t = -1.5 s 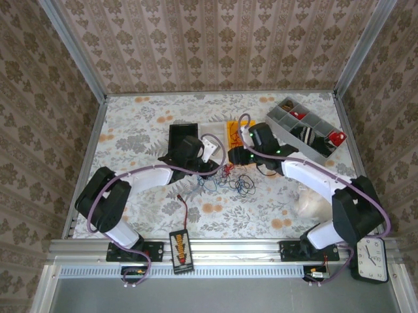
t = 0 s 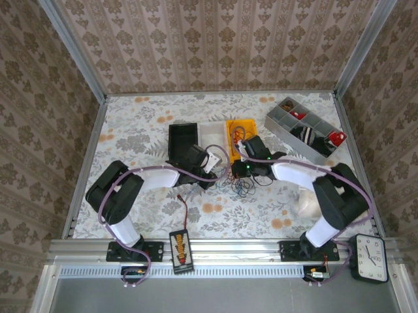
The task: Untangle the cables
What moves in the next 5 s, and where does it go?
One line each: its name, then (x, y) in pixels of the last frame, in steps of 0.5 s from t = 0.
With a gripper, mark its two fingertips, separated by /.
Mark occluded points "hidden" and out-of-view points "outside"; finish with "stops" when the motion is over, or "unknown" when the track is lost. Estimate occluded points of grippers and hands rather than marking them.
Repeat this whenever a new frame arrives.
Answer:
red cable: (231, 174) (235, 162) (240, 149) (243, 140) stops
blue cable: (214, 179) (214, 179) (214, 178) (214, 178) (214, 178) (214, 177) (214, 176) (211, 167) (208, 160) (209, 168) (213, 177)
blue cable: (236, 185) (236, 185) (235, 184) (235, 184) (235, 184) (235, 184) (234, 184) (231, 180) (227, 178) (227, 181) (229, 183)
robot's left gripper: (213, 178)/(215, 179) (215, 178)/(215, 178) (214, 178)/(214, 178) (211, 177)/(211, 177) (207, 171)/(209, 172) (197, 176)/(202, 179) (200, 178)/(200, 178) (203, 164)/(203, 164) (191, 147)/(191, 147) (198, 172)/(203, 176) (202, 181)/(209, 187)
robot's right gripper: (233, 170)/(233, 170) (253, 153)/(254, 153) (271, 145)/(271, 145) (254, 141)/(256, 141) (236, 147)/(244, 146) (235, 169)/(242, 168) (235, 170)/(242, 169) (236, 175)/(243, 175) (238, 177)/(244, 176) (241, 177)/(248, 176) (242, 176)/(249, 176)

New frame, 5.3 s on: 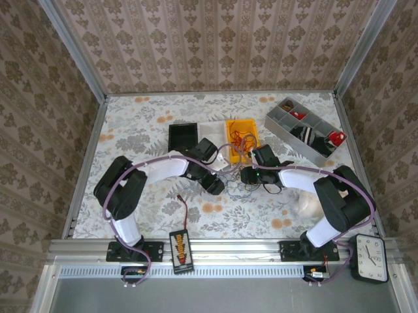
blue cable: (213, 177) (213, 177) (214, 177) (209, 163) (169, 127) (143, 120) (156, 115) (181, 119) (205, 115) (207, 123) (215, 131)
blue cable: (231, 183) (231, 183) (232, 183) (224, 173) (199, 151) (193, 154) stops
black cable: (244, 177) (244, 177) (244, 177) (244, 176) (239, 173) (232, 171) stops
robot's left gripper: (213, 182)/(220, 190) (219, 176)/(227, 185) (225, 178)/(226, 179) (207, 149)/(207, 149) (165, 119)/(165, 119) (113, 95)/(114, 95) (136, 85)/(137, 85) (177, 87)/(177, 87) (190, 83)/(190, 83) (202, 91)/(202, 91) (206, 103)/(206, 103)
robot's right gripper: (244, 176)/(250, 176) (244, 176)/(251, 175) (246, 176)/(252, 176) (249, 174)/(255, 174) stops

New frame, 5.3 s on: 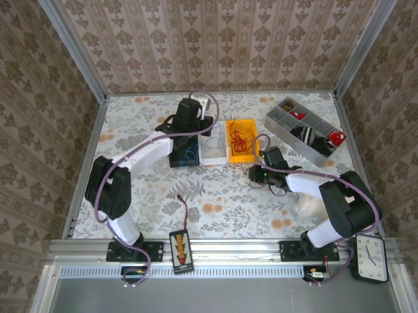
blue cable: (193, 154) (193, 154) (193, 154) (193, 154) (193, 154) (193, 154) (190, 143) (184, 132) (158, 116) (133, 101) (102, 81)
black cable: (232, 171) (232, 171) (232, 171) (232, 171) (232, 171) (232, 171) (232, 170) (232, 169) (230, 168) (229, 166) (242, 173)
robot's left gripper: (210, 121)/(210, 121) (206, 122)/(221, 124) (185, 132)/(197, 134) (182, 147)/(191, 149) (184, 148)/(192, 150) (187, 150)/(190, 151) (188, 150)/(188, 150) (175, 121)/(175, 121) (164, 104)/(164, 104) (138, 91)/(138, 91) (74, 83)/(74, 83)

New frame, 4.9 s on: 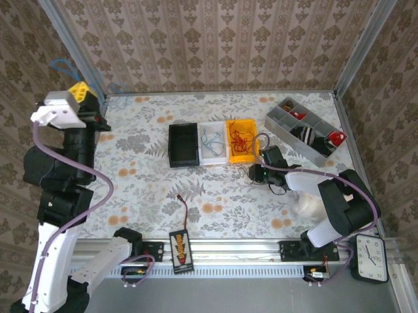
blue cable: (90, 80) (151, 85) (200, 101) (216, 126) (214, 139) stops
black cable: (242, 172) (242, 175) (243, 177) (243, 177) (243, 177) (244, 177) (244, 178) (245, 178) (245, 178) (240, 160) (228, 138)
black cable: (257, 177) (257, 177) (257, 177) (257, 177) (257, 177) (259, 179) (263, 181) (264, 181) (266, 181) (257, 175) (236, 165)
robot's left gripper: (85, 84)/(85, 84) (103, 71)/(103, 71) (189, 97)/(189, 97) (208, 119)/(208, 119) (206, 122)/(217, 122) (219, 137)/(231, 143) (237, 167)/(245, 178) (243, 173)/(247, 178) (243, 176)/(246, 179) (242, 158)/(243, 159) (220, 104)/(220, 104)
robot's right gripper: (252, 173)/(259, 173) (252, 172)/(259, 173) (252, 172)/(259, 173) (252, 172)/(259, 173) (252, 172)/(259, 173) (253, 173)/(259, 174) (262, 173)/(269, 174) (267, 174)/(274, 176) (268, 173)/(274, 175) (268, 173)/(275, 175) (267, 175)/(277, 179)

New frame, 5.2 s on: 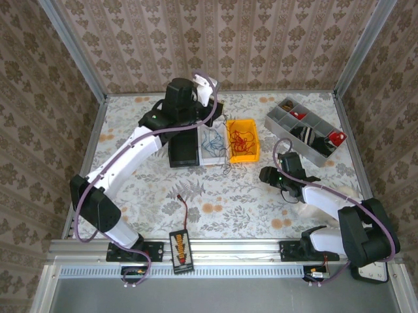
black cable: (223, 132) (227, 137) (227, 138) (211, 129) (200, 122) (209, 128) (210, 125) (197, 120) (187, 124) (184, 135) (184, 141)
black cable: (226, 162) (230, 170) (231, 175) (224, 166) (220, 161) (225, 175) (229, 178) (236, 176) (240, 174) stops
robot's left gripper: (222, 106)/(222, 106) (222, 113)/(222, 113) (225, 119)/(225, 119) (198, 105)/(199, 105) (198, 102)/(198, 102) (208, 110)/(208, 111) (203, 105)/(204, 105) (184, 94)/(184, 94) (181, 104)/(181, 104) (176, 115)/(177, 115) (169, 119)/(185, 118)
robot's right gripper: (262, 174)/(272, 177) (244, 175)/(253, 175) (228, 166)/(236, 165) (242, 170)/(242, 170) (232, 175)/(243, 173) (216, 163)/(228, 156) (223, 170)/(225, 169) (240, 176)/(240, 176) stops

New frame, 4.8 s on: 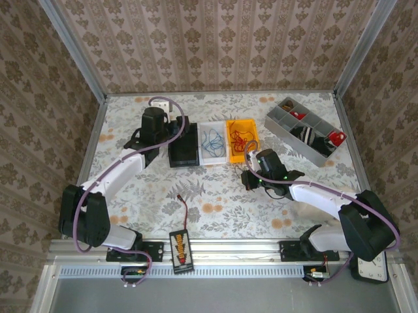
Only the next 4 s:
black cable: (241, 173) (241, 171) (209, 142) (188, 135) (183, 142) stops
robot's left gripper: (169, 119)/(184, 118) (169, 126)/(185, 125) (133, 141)/(148, 132) (126, 149)/(140, 139) (129, 149)/(144, 140) (111, 156)/(128, 146) (103, 166)/(126, 158) (106, 161)/(129, 154) (111, 156)/(134, 150)
robot's right gripper: (242, 177)/(242, 177) (241, 173)/(241, 173) (206, 132)/(206, 132) (181, 129)/(182, 129) (189, 133)/(199, 131) (271, 147)/(295, 146) (278, 150)/(302, 150) (286, 142)/(310, 144) (284, 142)/(307, 143)

